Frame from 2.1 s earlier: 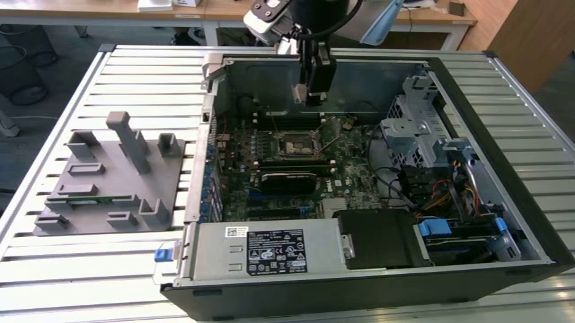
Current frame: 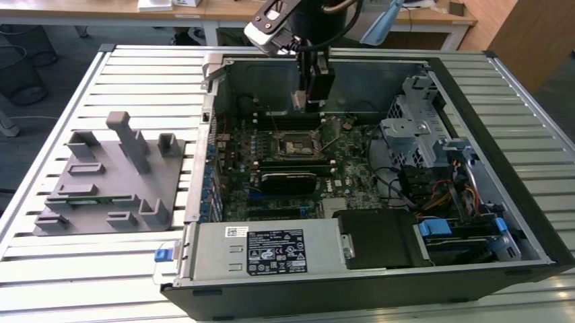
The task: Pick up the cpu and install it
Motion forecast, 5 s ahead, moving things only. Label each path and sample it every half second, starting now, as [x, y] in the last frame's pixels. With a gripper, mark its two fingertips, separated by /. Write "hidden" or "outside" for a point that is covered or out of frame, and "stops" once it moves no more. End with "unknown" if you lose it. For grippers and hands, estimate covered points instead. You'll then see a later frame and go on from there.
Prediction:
silver square CPU: [304, 100] [303, 101] [303, 103] [303, 104] [303, 106] [302, 108] [302, 110] [301, 111] stops
gripper: [310, 116]/[305, 98] [310, 118]/[305, 100] [309, 119]/[304, 102] [309, 120]/[304, 103] [309, 121]/[304, 104] [309, 123]/[304, 106] [308, 126]/[303, 108] [307, 126]/[302, 109] stops

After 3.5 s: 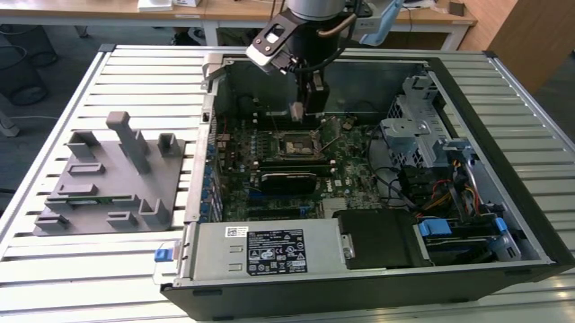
silver square CPU: [301, 111] [301, 113] [301, 114] [301, 115] [301, 116] [300, 117] [300, 120] [299, 122] stops
gripper: [307, 126]/[302, 109] [307, 128]/[302, 111] [306, 129]/[302, 112] [306, 130]/[302, 113] [306, 131]/[302, 114] [306, 132]/[301, 115] [305, 133]/[301, 117] [304, 137]/[300, 120] stops

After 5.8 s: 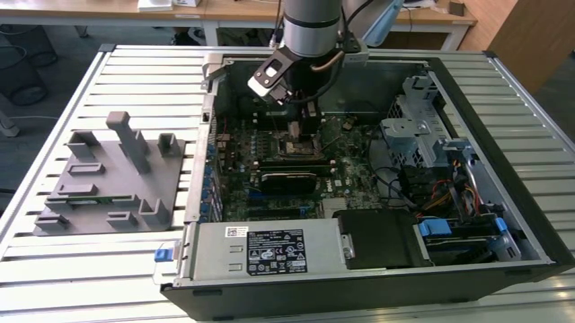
silver square CPU: [298, 129] [298, 131] [297, 133] [297, 135] [297, 137] [297, 138] [296, 139] [296, 141] stops
gripper: [303, 144]/[299, 127] [303, 146]/[299, 130] [302, 147]/[299, 131] [301, 150]/[298, 134] [301, 152]/[298, 135] [301, 152]/[298, 136] [301, 153]/[298, 137] stops

